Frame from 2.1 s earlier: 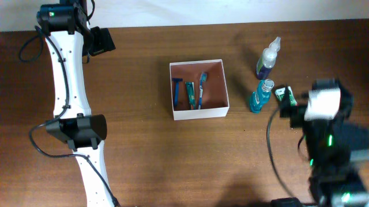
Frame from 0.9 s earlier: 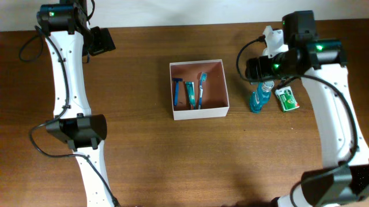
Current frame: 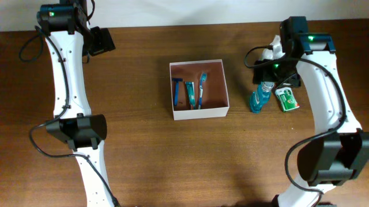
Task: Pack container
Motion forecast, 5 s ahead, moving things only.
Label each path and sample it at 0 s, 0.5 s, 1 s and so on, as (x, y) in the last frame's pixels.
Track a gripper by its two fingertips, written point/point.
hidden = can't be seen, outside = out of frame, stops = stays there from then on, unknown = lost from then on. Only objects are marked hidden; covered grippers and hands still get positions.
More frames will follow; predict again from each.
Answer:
teal mouthwash bottle: (261, 97) (261, 97) (260, 97) (261, 97) (262, 93) (263, 88) (256, 83) (237, 79) (218, 75) (214, 74) (218, 72)
robot's right gripper: (254, 81)/(279, 84) (254, 85)/(275, 88) (254, 86)/(274, 89) (254, 87)/(272, 90) (259, 88)/(269, 89) (262, 89)/(267, 90) (262, 58)/(268, 59) (225, 55)/(231, 55) (215, 60)/(220, 59) stops

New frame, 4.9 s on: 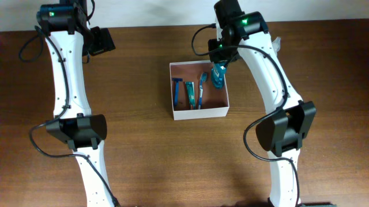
robot's right gripper: (216, 58)/(221, 58) (213, 57)/(218, 57) (213, 59)/(219, 58) (208, 60)/(224, 58) (264, 21)/(289, 23) (281, 32)/(305, 34) (266, 34)/(286, 39) (259, 33)/(279, 38) (260, 39)/(276, 44) (263, 43)/(277, 47) (266, 45)/(275, 47)

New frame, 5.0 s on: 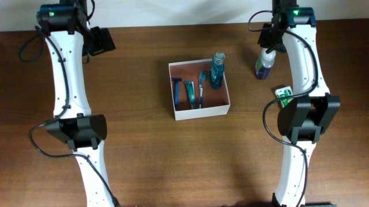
clear pump bottle with purple liquid: (266, 60) (266, 60) (269, 56) (267, 52) (257, 48) (237, 61) (227, 78) (222, 85) (221, 87) (220, 90) (220, 91)
robot's right gripper: (266, 45)/(275, 47) (269, 45)/(276, 47) (273, 40)/(279, 42) (278, 30)/(285, 31) (267, 22)/(274, 23) (245, 38)/(253, 39) (227, 63)/(234, 62) (221, 68)/(228, 68) (220, 73)/(226, 73) (219, 82)/(226, 82) (217, 82)/(227, 82)

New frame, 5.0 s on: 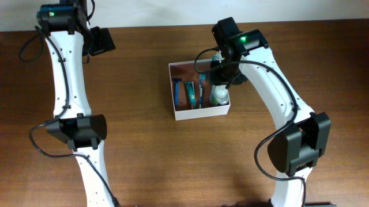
green soap packet: hidden hidden (287, 99) (287, 99) (287, 99) (287, 99) (287, 99) (285, 100) (276, 77) (266, 48) (206, 59)
robot's right gripper: (217, 82)/(227, 82) (217, 62)/(233, 61) (301, 55)/(322, 59) (300, 78)/(326, 83) (283, 96)/(310, 94) (275, 102)/(300, 96) (271, 106)/(294, 100) (277, 103)/(289, 100) (284, 88)/(293, 87) (253, 49)/(262, 47) (198, 61)/(207, 57)

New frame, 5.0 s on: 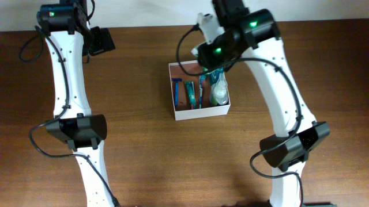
green soap packet: (206, 59) (204, 63) (201, 70) (200, 77) (199, 79) (198, 81) (198, 83) stops
robot's right gripper: (198, 61)/(207, 57) (196, 64)/(205, 62) (192, 76)/(201, 74) (193, 79)/(202, 77) (193, 80)/(201, 78) (193, 83)/(201, 81) (192, 85)/(202, 83) (192, 87)/(205, 85) (185, 68)/(201, 66) (216, 34)/(239, 33) (281, 15)/(321, 19)

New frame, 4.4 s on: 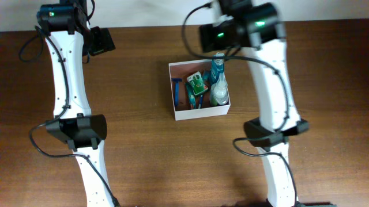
robot's right gripper: (203, 42)/(224, 40) (265, 15)/(298, 17) (297, 23)/(340, 29) (288, 26)/(330, 27) (307, 54)/(359, 48) (289, 72)/(333, 67) (265, 91)/(299, 86) (263, 113)/(297, 108) (261, 120)/(295, 115) (258, 124)/(289, 119) (256, 127)/(286, 122)

